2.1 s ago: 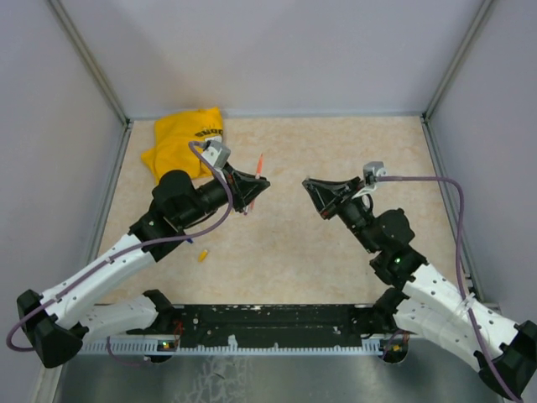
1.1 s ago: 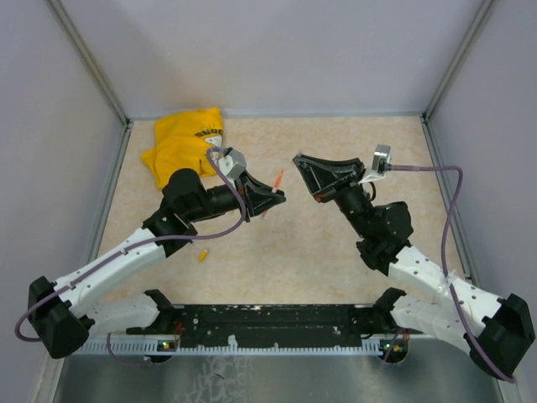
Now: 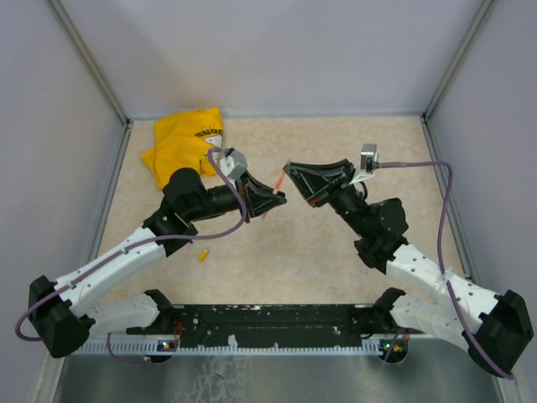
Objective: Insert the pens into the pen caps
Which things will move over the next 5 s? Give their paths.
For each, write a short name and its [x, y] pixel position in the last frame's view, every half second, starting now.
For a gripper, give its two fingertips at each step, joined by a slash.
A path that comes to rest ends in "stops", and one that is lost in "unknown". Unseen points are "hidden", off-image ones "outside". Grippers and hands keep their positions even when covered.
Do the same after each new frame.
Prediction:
orange pen: [274, 195] [273, 195] [272, 194] [273, 193] [274, 192] [276, 190] [277, 190] [278, 189] [280, 198] [280, 204] [282, 196]
translucent pen cap: [288, 164] [286, 166] [283, 170] [282, 171] [283, 170] [284, 170] [286, 169] [288, 168] [291, 178] [291, 184] [292, 176]
robot's left gripper: [286, 198]/[286, 199] [285, 197]/[285, 198] [284, 195]/[284, 196] [284, 185]/[285, 187] [285, 184]/[285, 185] [288, 191]/[289, 193] [289, 192]/[289, 194] [290, 189]/[290, 190] [291, 197]/[292, 198] [289, 207]/[290, 207] [295, 196]/[295, 197]
robot's right gripper: [287, 164]/[287, 163] [284, 167]/[285, 165] [281, 171]/[282, 170] [282, 174]/[286, 169] [295, 160]/[303, 153] [282, 155]/[290, 151] [282, 158]/[283, 157] [283, 157]/[283, 157] [285, 170]/[286, 169] [285, 180]/[286, 179] [291, 167]/[292, 166]

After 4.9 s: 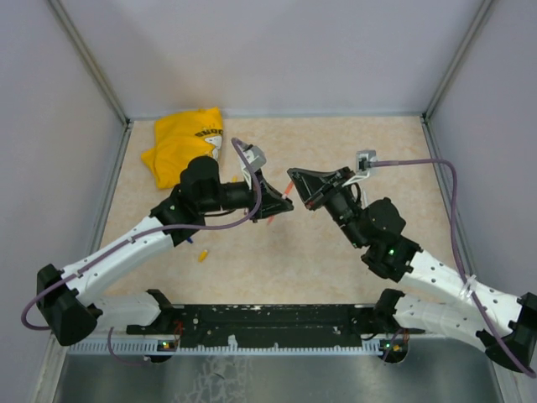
orange pen: [281, 201] [283, 182] [277, 176] [267, 185] [263, 191] [264, 191] [266, 195] stops
translucent pen cap: [292, 181] [292, 160] [285, 152] [274, 163] hidden hidden hidden hidden [271, 178] stops
robot's left gripper: [292, 201]/[292, 202] [297, 177]/[297, 178] [291, 176]/[292, 177] [273, 180]/[274, 181] [266, 192]/[267, 192] [265, 195]/[266, 196] [265, 197]/[267, 197] [263, 196]/[269, 197] [259, 179]/[266, 180] [236, 188]/[243, 189] [223, 194]/[230, 194]
robot's right gripper: [287, 172]/[288, 172] [290, 178]/[295, 175] [294, 193]/[306, 186] [300, 219]/[315, 215] [304, 229]/[319, 228] [308, 230]/[323, 230] [310, 233]/[325, 232] [313, 234]/[328, 233] [317, 231]/[333, 231] [322, 220]/[338, 221] [355, 215]/[370, 222]

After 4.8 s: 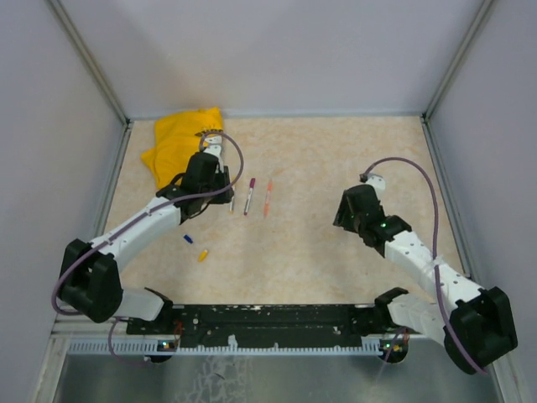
white pen with yellow end: hidden hidden [382, 233] [380, 233] [379, 233] [375, 227] [326, 227] [310, 238] stops
robot's left gripper: [225, 192]/[232, 192] [223, 195]/[230, 194] [222, 194]/[229, 194] [222, 194]/[229, 193] [222, 194]/[229, 193] [221, 194]/[229, 193] [219, 195]/[227, 194] [211, 201]/[219, 200] [205, 209]/[215, 205] [198, 222]/[210, 217] [197, 243]/[209, 238]
robot's right gripper: [338, 216]/[353, 221] [371, 216]/[386, 225] [378, 222]/[391, 230] [380, 228]/[387, 232] [381, 227]/[384, 228] [379, 220]/[380, 221] [326, 218]/[328, 218] [308, 229]/[310, 229] [306, 231]/[311, 231] [303, 223]/[310, 223] [305, 227]/[312, 227]

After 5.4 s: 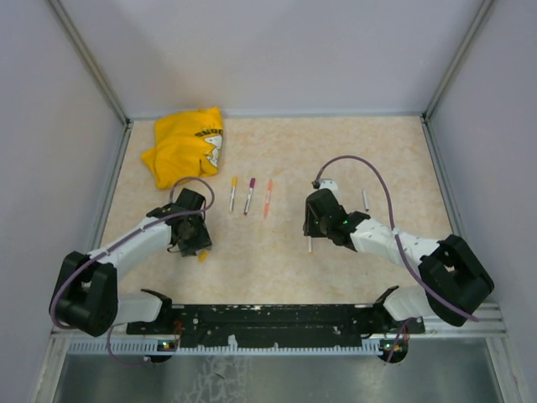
yellow pen cap: [203, 255] [203, 255] [204, 255] [227, 243] [251, 234] [264, 232] [274, 231] stops
robot's left gripper: [196, 253]/[209, 248] [199, 258]/[209, 255] [203, 257]/[205, 256] [223, 246]/[225, 246] [264, 231]/[266, 231] [271, 230]/[277, 231] [268, 224]/[275, 224] [265, 213]/[272, 214] [262, 214]/[270, 215] [259, 214]/[266, 214] [253, 207]/[266, 207]
robot's right gripper: [304, 227]/[311, 227] [303, 227]/[310, 227] [303, 227]/[310, 227] [305, 223]/[312, 223] [323, 205]/[333, 206] [324, 214]/[334, 215] [315, 233]/[326, 234] [308, 247]/[318, 247] [305, 248]/[311, 248] [309, 249]/[311, 249] [305, 240]/[306, 240]

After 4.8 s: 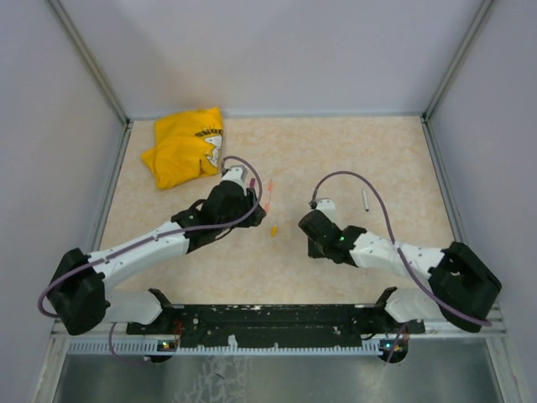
white pen with yellow end: hidden [289, 215] [280, 204] [279, 202] [279, 200] [272, 199] [264, 197] [255, 196] [240, 196] [228, 197] [229, 199]
robot's left gripper: [254, 212]/[265, 212] [257, 198]/[271, 199] [264, 197]/[277, 199] [272, 201]/[281, 202] [278, 203]/[281, 204] [279, 202]/[282, 202] [279, 202]/[280, 202] [264, 199]/[264, 199] [235, 188]/[235, 188] [232, 201]/[233, 201] [233, 202]/[233, 202]
robot's right gripper: [311, 248]/[313, 248] [291, 228]/[292, 228] [279, 215]/[280, 215] [275, 214]/[276, 214] [278, 211]/[279, 211] [275, 210]/[276, 210] [273, 211]/[278, 210] [278, 217]/[286, 216] [271, 222]/[279, 223] [270, 229]/[279, 229] [268, 227]/[277, 228]

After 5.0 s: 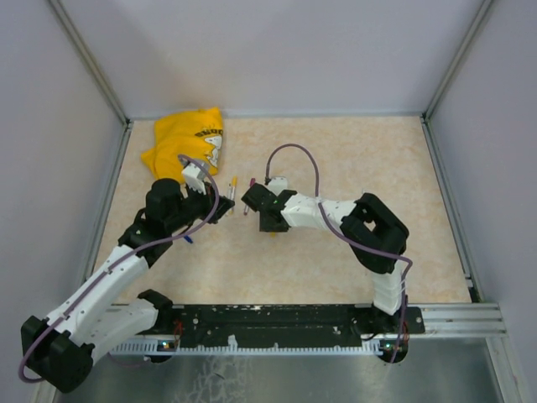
white pen with yellow end: [229, 199] [229, 200] [229, 200] [229, 200] [229, 200] [229, 200] [230, 200] [231, 201] [240, 205] [251, 212] [256, 214]
yellow pen cap: [274, 231] [274, 231] [274, 231] [274, 231] hidden hidden [299, 249] [299, 248] hidden [283, 198] [276, 190]
robot's left gripper: [233, 202]/[233, 202] [233, 204]/[233, 204] [232, 203]/[233, 203] [232, 203]/[233, 203] [232, 203]/[233, 203] [233, 204]/[234, 204] [233, 204]/[234, 204] [234, 204]/[234, 205] [243, 209]/[244, 209] [257, 218]/[257, 218] [260, 218]/[260, 219]
robot's right gripper: [268, 228]/[277, 228] [270, 229]/[278, 229] [271, 230]/[277, 230] [273, 229]/[276, 229] [284, 236]/[287, 236] [296, 244]/[299, 244] [296, 247]/[301, 247] [297, 247]/[299, 247] [296, 231]/[299, 232] [285, 201]/[287, 202] [276, 186]/[278, 186]

